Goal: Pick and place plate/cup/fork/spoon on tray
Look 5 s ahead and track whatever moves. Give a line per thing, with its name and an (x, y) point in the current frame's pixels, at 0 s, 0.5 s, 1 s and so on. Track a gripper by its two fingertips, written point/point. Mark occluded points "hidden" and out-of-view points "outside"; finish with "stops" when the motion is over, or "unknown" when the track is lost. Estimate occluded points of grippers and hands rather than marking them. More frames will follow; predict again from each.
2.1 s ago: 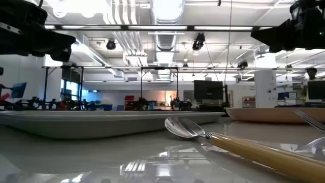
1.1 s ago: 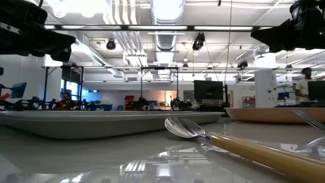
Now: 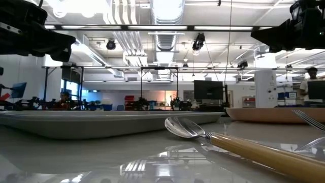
robot's left gripper: (71, 42)/(71, 42) (71, 42)/(71, 42) (72, 37)/(72, 37) outside (72, 2)/(72, 2) (78, 7)/(78, 7) (77, 5)/(77, 5) stops
robot's right gripper: (249, 43)/(249, 43) (249, 43)/(249, 43) (249, 43)/(249, 43) (247, 35)/(247, 35) (232, 30)/(232, 30) (219, 35)/(219, 35) (251, 71)/(251, 71) (253, 87)/(253, 87) (240, 92)/(240, 92) (243, 106)/(248, 106) (247, 119)/(251, 117)

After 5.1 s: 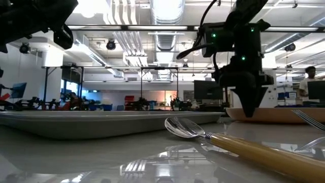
peach plate: (283, 115) (283, 110) (258, 95) (220, 80) (188, 73) (170, 75) (155, 80) (153, 89) (151, 105) (151, 110) (151, 110)
robot's right gripper: (248, 119)/(250, 118) (256, 114)/(256, 114) (236, 89)/(236, 89) (200, 68)/(200, 68) (180, 59)/(180, 59) (164, 64)/(164, 64) (160, 76)/(160, 76) (159, 88)/(159, 88) (160, 112)/(160, 112) (158, 112)/(157, 110) (155, 74)/(156, 74)

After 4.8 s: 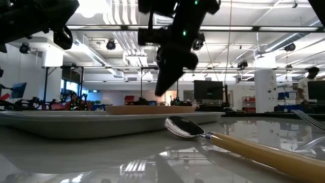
fork with pink handle: (319, 125) (319, 125) (319, 125) (319, 125) (319, 125) (319, 125) (319, 125) (320, 125) (319, 130) (316, 127) (298, 98)
robot's right gripper: (156, 96)/(156, 94) (155, 53)/(158, 57) (205, 41)/(207, 48) (254, 67)/(255, 70) (292, 82)/(292, 86) outside/(322, 96) outside outside outside outside (295, 104)/(295, 104)

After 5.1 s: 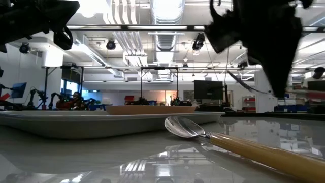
fork with pink handle: (294, 91) (236, 75) (177, 68) (131, 62) (116, 68) (112, 84) (107, 101) (101, 118) stops
robot's left gripper: (79, 7)/(79, 7) (79, 7)/(79, 7) (79, 7)/(79, 7) (79, 7)/(79, 7) (79, 7)/(79, 7) (79, 7)/(79, 7) (79, 7)/(79, 7) (79, 7)/(79, 7) (84, 16)/(84, 16) (103, 36)/(103, 36) (108, 58)/(108, 58)
robot's right gripper: (279, 96)/(279, 96) (203, 71)/(203, 71) (138, 48)/(138, 48) (122, 52)/(123, 53) (104, 62)/(104, 62) (102, 78)/(102, 78) (101, 93)/(102, 93) (94, 93)/(95, 93) (116, 70)/(116, 70) (145, 47)/(145, 47) (174, 34)/(174, 34)

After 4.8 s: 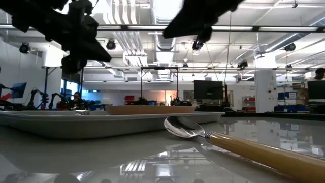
fork with pink handle: (101, 118) (101, 118) (101, 118) (101, 118) (101, 118) (91, 115) (64, 90) (111, 19) hidden hidden hidden
robot's left gripper: (110, 55)/(110, 55) (99, 53)/(99, 53) (68, 87)/(68, 87) (70, 93)/(76, 90) (73, 114)/(91, 109) (76, 120)/(84, 118) (95, 94)/(96, 94) outside outside outside outside
robot's right gripper: (162, 35)/(162, 35) (185, 36)/(185, 36) (190, 33)/(190, 33) (193, 29)/(193, 29) (194, 33)/(194, 33) (195, 33)/(195, 33) (196, 37)/(196, 37) (196, 37)/(196, 37) (193, 10)/(193, 10) outside/(182, 0) outside

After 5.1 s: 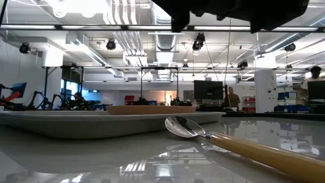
fork with pink handle: hidden hidden hidden (144, 5) (155, 16) (149, 37) (126, 70) (119, 87) (123, 95) (116, 114) (114, 118)
robot's left gripper: outside outside outside outside outside (89, 4)/outside (87, 4)/outside (87, 4)/outside (88, 4)/outside (88, 4)/outside (89, 7)/outside
robot's right gripper: outside outside outside outside (151, 31)/(151, 31) (156, 62)/(157, 62) (136, 98)/(137, 98) (135, 116)/(136, 116) (141, 118)/(142, 118) (132, 117)/(139, 115) (131, 78)/(135, 79)

